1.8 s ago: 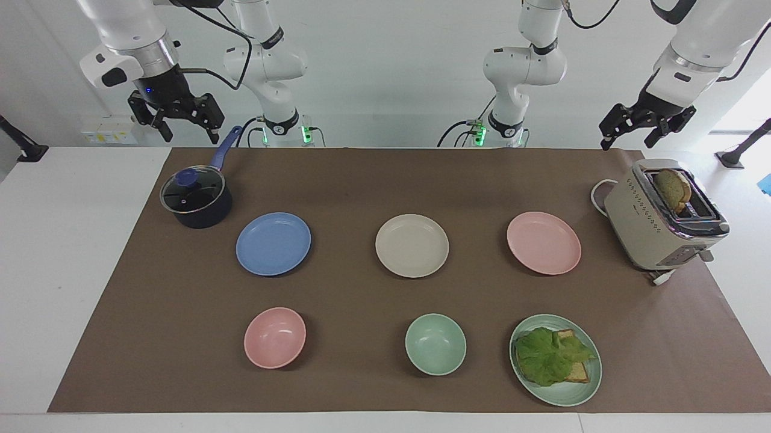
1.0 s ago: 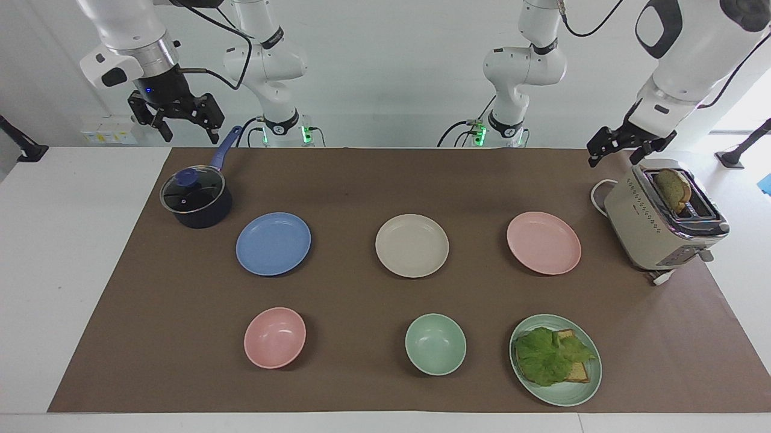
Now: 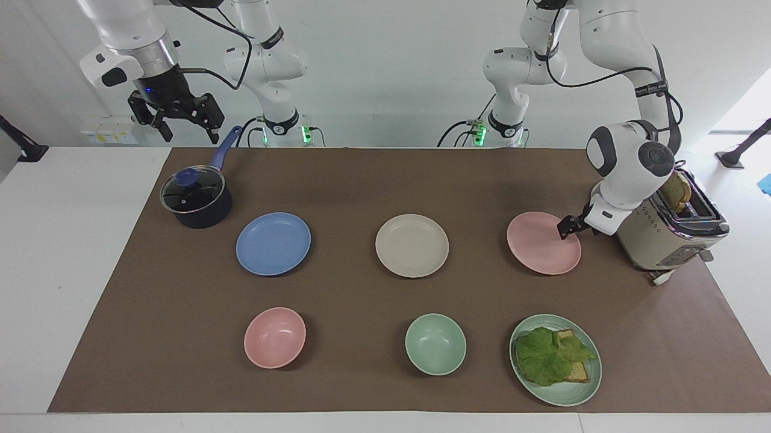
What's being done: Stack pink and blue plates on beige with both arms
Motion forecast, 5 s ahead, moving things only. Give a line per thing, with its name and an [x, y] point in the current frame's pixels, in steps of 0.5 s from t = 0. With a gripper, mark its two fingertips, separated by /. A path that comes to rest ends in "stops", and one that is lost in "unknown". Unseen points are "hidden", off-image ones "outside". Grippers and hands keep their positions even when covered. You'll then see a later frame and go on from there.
pink plate: [543, 243] [543, 243] [544, 242] [540, 233] [508, 227] [459, 227] [423, 234] [412, 243] stops
robot's left gripper: [564, 237]/[594, 232] [567, 237]/[587, 233] [575, 234]/[577, 234] [573, 221]/[575, 221] [553, 218]/[554, 218] [481, 222]/[483, 222] [443, 227]/[445, 227] [445, 234]/[447, 234] [438, 236]/[456, 233] [479, 239]/[509, 233] [566, 223]/[600, 217]

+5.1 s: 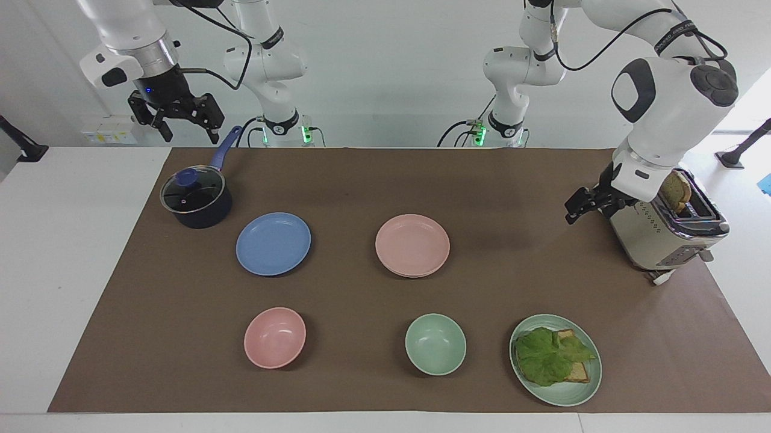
robot's left gripper: [573, 221]/[607, 215] [599, 186]/[636, 182] [603, 168]/[639, 164] stops
robot's right gripper: [171, 138]/[214, 140] [171, 138]/[214, 140] [171, 138]/[214, 140] [170, 143]/[215, 143] [180, 167]/[223, 166] [206, 216]/[243, 213] [214, 249]/[249, 245] [219, 255]/[252, 250] [229, 254]/[249, 251] [236, 254]/[238, 253] [224, 238]/[226, 237]

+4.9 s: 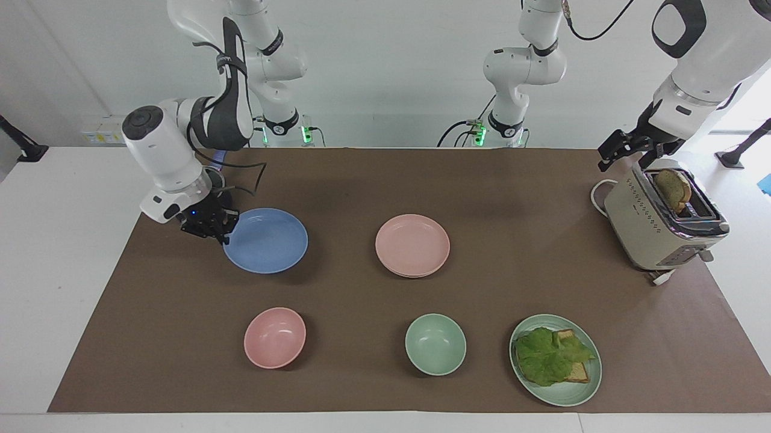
blue plate: [265, 241] [278, 210] [356, 212] [399, 225] [404, 233] [408, 240] stops
robot's right gripper: [224, 242]/[226, 242] [233, 210]/[235, 210] [313, 208]/[315, 208] [357, 223]/[359, 223] [367, 235]/[368, 235] [371, 241]/[373, 241] [373, 243]/[374, 243] [370, 245]/[377, 244] [349, 251]/[382, 246] [292, 245]/[330, 243] [247, 213]/[288, 215]

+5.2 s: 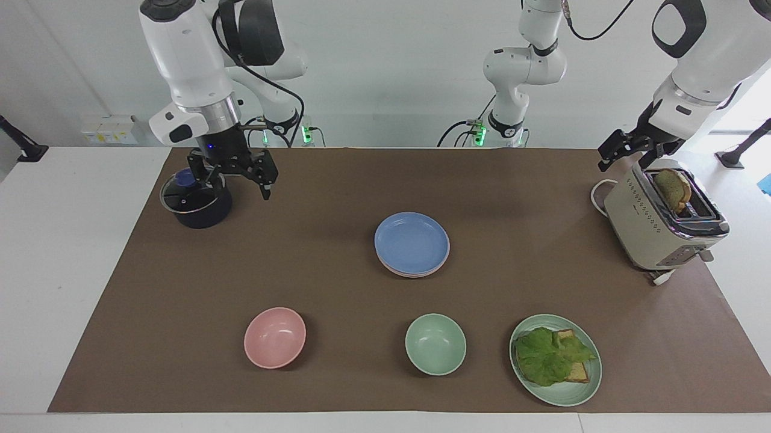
robot's right gripper: [223, 195]/[266, 197] [199, 163]/[243, 166] [171, 139]/[213, 144] [174, 143]/[217, 146] [177, 147]/[220, 149] [185, 145]/[228, 146] [180, 144]/[223, 146] [171, 144]/[213, 146] [162, 143]/[203, 146] [163, 143]/[205, 145] [160, 138]/[203, 140]

